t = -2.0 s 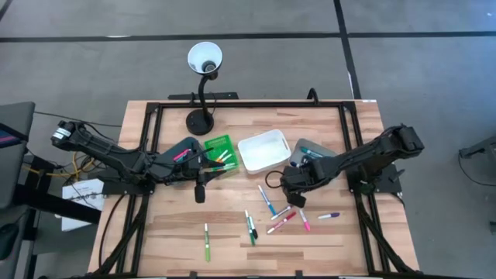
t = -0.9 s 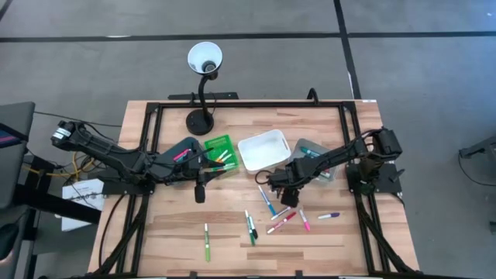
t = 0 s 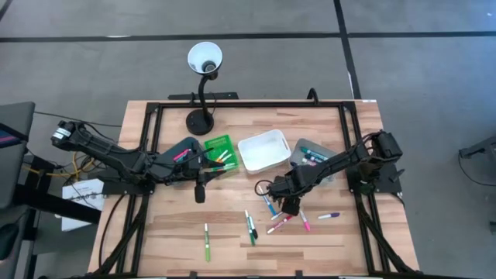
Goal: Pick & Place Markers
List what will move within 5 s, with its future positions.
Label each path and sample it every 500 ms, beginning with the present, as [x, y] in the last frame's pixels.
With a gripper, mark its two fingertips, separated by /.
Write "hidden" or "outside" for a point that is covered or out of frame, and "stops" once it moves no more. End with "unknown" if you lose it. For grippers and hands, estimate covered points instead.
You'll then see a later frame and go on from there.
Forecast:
robot's left gripper: [226, 165]/[226, 171] [226, 165]/[226, 171] [226, 166]/[226, 171] [226, 167]/[226, 172] [226, 167]/[226, 172] [226, 169]/[226, 174] [232, 176]/[233, 181] [266, 197]/[267, 203] [269, 200]/[271, 208] [255, 193]/[256, 201] [236, 186]/[236, 192]
robot's right gripper: [292, 197]/[294, 189] [294, 198]/[295, 193] [284, 177]/[284, 175] [230, 152]/[231, 151] [224, 160]/[225, 157] [239, 161]/[239, 152] [287, 188]/[287, 181] [297, 200]/[297, 194] [295, 198]/[295, 192] [278, 204]/[277, 198] [277, 204]/[274, 196]

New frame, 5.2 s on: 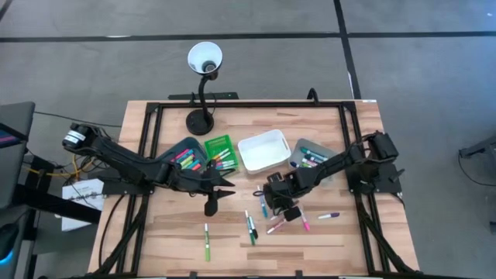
long blue marker: [262, 201] [256, 203] stops
short pink marker: [305, 220] [305, 220] [305, 220] [305, 220] [305, 220] [305, 220] [305, 220] hidden hidden [319, 228] hidden
robot's right gripper: [277, 204]/[274, 198] [259, 189]/[258, 186] [220, 153]/[220, 151] [216, 159]/[216, 156] [226, 162]/[227, 154] [282, 185]/[283, 178] [311, 214]/[315, 209] [300, 216]/[306, 210] [299, 211]/[299, 211] [312, 225]/[314, 219] [313, 231]/[315, 222]

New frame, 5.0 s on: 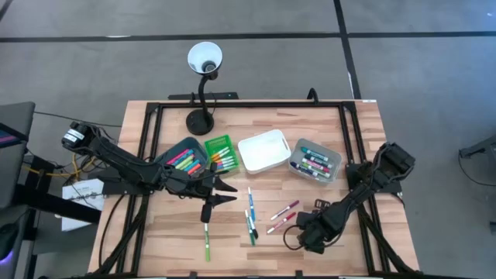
short pink marker: hidden hidden [291, 179] [279, 174] [269, 174] [260, 176] [254, 177] hidden hidden hidden hidden
robot's left gripper: [237, 192]/[237, 198] [237, 192]/[237, 198] [238, 192]/[237, 198] [246, 181]/[246, 188] [256, 176]/[256, 185] [256, 178]/[257, 184] [256, 178]/[256, 180] [228, 151]/[229, 153] [223, 153]/[225, 155] [227, 147]/[230, 152] [236, 161]/[237, 167]
robot's right gripper: [313, 231]/[315, 222] [305, 223]/[306, 222] [277, 188]/[277, 186] [269, 174]/[269, 173] [253, 176]/[253, 174] [248, 179]/[248, 177] [251, 177]/[251, 174] [259, 179]/[259, 171] [258, 178]/[258, 167] [263, 186]/[262, 175] [318, 210]/[318, 200]

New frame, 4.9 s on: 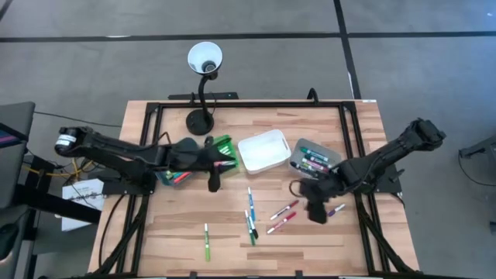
short purple marker: [336, 210] hidden hidden hidden hidden hidden hidden hidden [226, 167] stops
robot's left gripper: [235, 159]/[236, 164] [236, 158]/[237, 164] [236, 159]/[237, 164] [236, 159]/[237, 165] [237, 164]/[238, 170] [224, 175]/[223, 182] [223, 179]/[222, 186] [223, 180]/[222, 187] [225, 183]/[224, 190] [240, 208]/[238, 214] [221, 225]/[220, 229]
robot's right gripper: [304, 209]/[305, 199] [333, 218]/[331, 207] [333, 219]/[331, 210] [327, 214]/[327, 213] [273, 187]/[273, 185] [225, 166]/[225, 165] [219, 163]/[219, 161] [219, 163]/[219, 156] [261, 171]/[261, 163] [284, 207]/[283, 200] [281, 209]/[280, 202]

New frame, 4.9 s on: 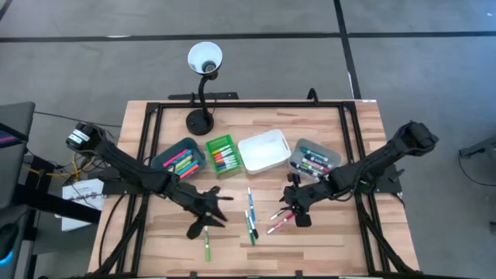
long light green marker: [207, 243] [207, 243] [211, 240] [216, 237] [225, 224] [239, 186] [242, 179] [243, 180] [243, 181] hidden hidden
robot's left gripper: [228, 222]/[226, 227] [213, 226]/[210, 230] [208, 231]/[205, 235] [208, 231]/[205, 235] [218, 223]/[218, 224] [233, 181]/[233, 182] [238, 178]/[239, 179] [238, 177]/[238, 179] [239, 174]/[240, 177] [240, 171]/[240, 173] [239, 169]/[240, 172]
robot's right gripper: [281, 209]/[280, 202] [277, 203]/[276, 197] [275, 199]/[275, 193] [275, 199]/[274, 192] [266, 197]/[266, 190] [257, 190]/[257, 178] [249, 181]/[248, 170] [248, 181]/[248, 174] [248, 176]/[248, 175] [249, 176]/[249, 174] [248, 188]/[248, 180]

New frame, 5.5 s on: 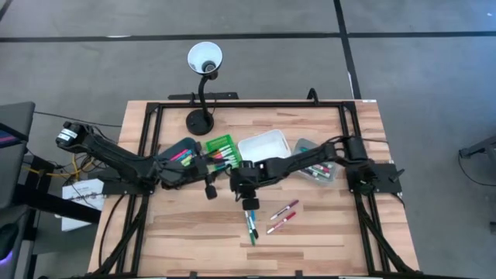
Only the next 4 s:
robot's left gripper: [230, 161]/[232, 166] [230, 162]/[231, 167] [230, 161]/[231, 167] [230, 162]/[231, 167] [230, 162]/[231, 168] [230, 164]/[232, 169] [230, 164]/[232, 169] [230, 175]/[230, 181] [231, 180]/[231, 186]
robot's right gripper: [240, 192]/[239, 185] [240, 188]/[239, 182] [243, 185]/[243, 180] [250, 188]/[253, 183] [247, 188]/[250, 183] [248, 188]/[248, 187] [259, 173]/[259, 173] [264, 153]/[264, 153] [266, 153]/[266, 153]

